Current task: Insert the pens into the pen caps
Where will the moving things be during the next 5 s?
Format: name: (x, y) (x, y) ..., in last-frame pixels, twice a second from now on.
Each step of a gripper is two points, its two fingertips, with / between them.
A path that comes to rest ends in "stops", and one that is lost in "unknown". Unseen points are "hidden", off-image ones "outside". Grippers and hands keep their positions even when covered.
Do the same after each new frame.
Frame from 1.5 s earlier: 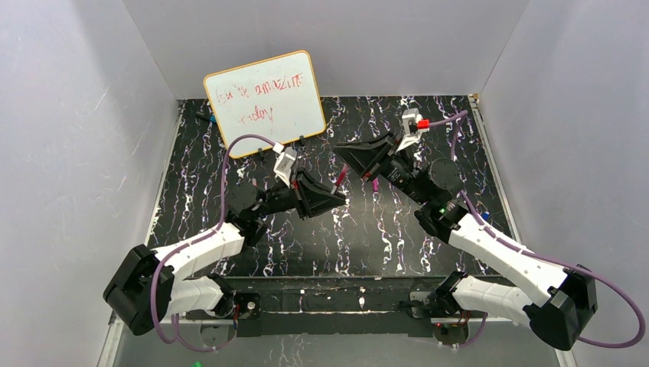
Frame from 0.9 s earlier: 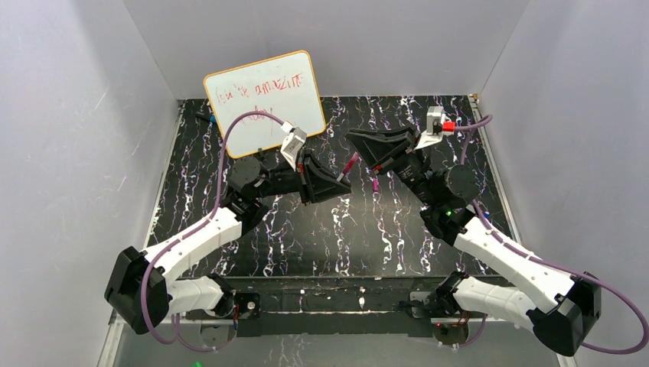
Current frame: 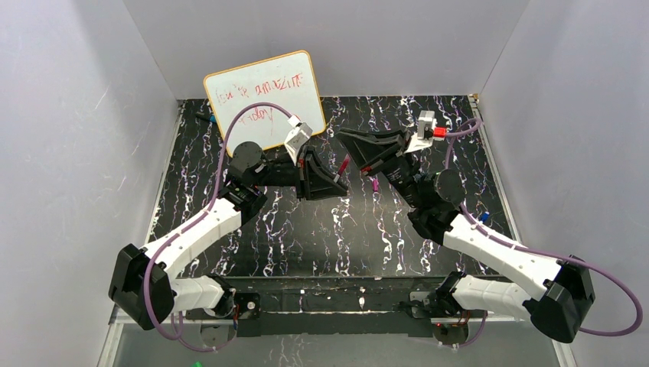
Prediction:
red capped pen: (342, 169) (331, 168) (320, 167) (308, 166) hidden hidden (268, 204) stops
robot's left gripper: (348, 187)/(347, 189) (342, 185)/(342, 187) (335, 177)/(335, 178) (302, 192)/(304, 192) (278, 201)/(280, 201) (269, 203)/(274, 202) (261, 199)/(276, 197) (263, 178)/(285, 176) (263, 182)/(285, 182) stops
robot's right gripper: (333, 136)/(334, 134) (333, 138)/(335, 136) (314, 163)/(329, 153) (350, 163)/(371, 152) (377, 171)/(399, 161) (380, 177)/(402, 167) (352, 177)/(379, 168) (341, 135)/(364, 127) (347, 142)/(364, 133) (345, 141)/(358, 133) (349, 148)/(359, 142)

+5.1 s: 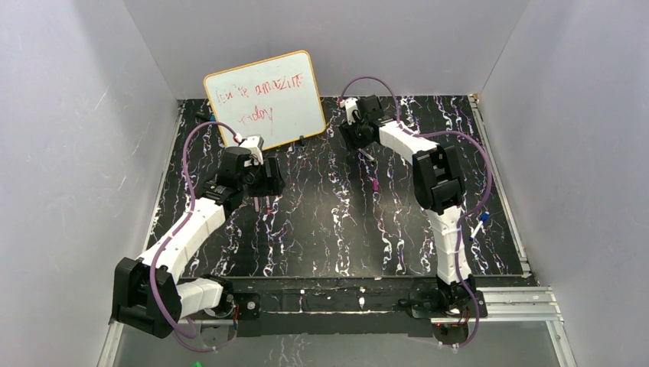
white pen: (361, 150) (361, 151) (360, 153) (357, 149) (339, 145) (318, 144) (303, 149) (292, 153) (289, 154) (294, 156) (283, 164)
robot's left gripper: (263, 185)/(284, 184) (263, 184)/(284, 183) (263, 185)/(284, 184) (263, 185)/(284, 184) (274, 186)/(292, 186) (285, 171)/(300, 175) (297, 166)/(308, 173) (302, 165)/(312, 174) (307, 163)/(312, 169) (311, 167)/(312, 169) (308, 175)/(310, 176)
robot's right gripper: (348, 148)/(359, 142) (348, 150)/(358, 144) (350, 147)/(354, 145) (352, 147)/(353, 146) (348, 139)/(348, 139) (322, 133)/(323, 133) (308, 121)/(308, 120) (291, 142)/(291, 142) (284, 146)/(284, 145) (283, 145)/(284, 145) (297, 147)/(306, 137)

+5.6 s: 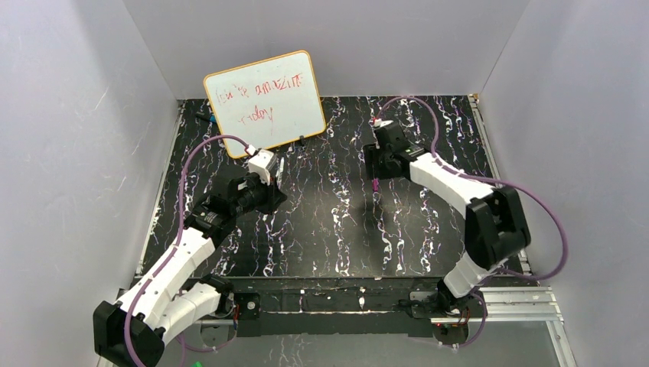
white pen: (280, 174) (281, 175) (282, 176) (283, 176) (283, 177) (287, 179) (302, 186) (315, 179) (323, 173) stops
magenta pen cap: (375, 186) (375, 186) (375, 186) (376, 186) (376, 183) (371, 170) (354, 135) (328, 139) (314, 148) (316, 143) (316, 141)
robot's left gripper: (284, 195)/(287, 196) (285, 196)/(287, 197) (286, 197)/(288, 198) (286, 198)/(288, 199) (286, 198)/(288, 199) (289, 200)/(291, 201) (314, 211)/(315, 212) (331, 210)/(332, 211) (335, 204)/(336, 205) stops
robot's right gripper: (368, 176)/(386, 174) (370, 186)/(385, 184) (373, 183)/(381, 182) (372, 180)/(378, 180) (375, 180)/(377, 180) (370, 160)/(371, 159) (350, 119)/(351, 119) (323, 126)/(324, 125) (315, 134)/(315, 133) (315, 139)/(316, 138) (314, 132)/(315, 131)

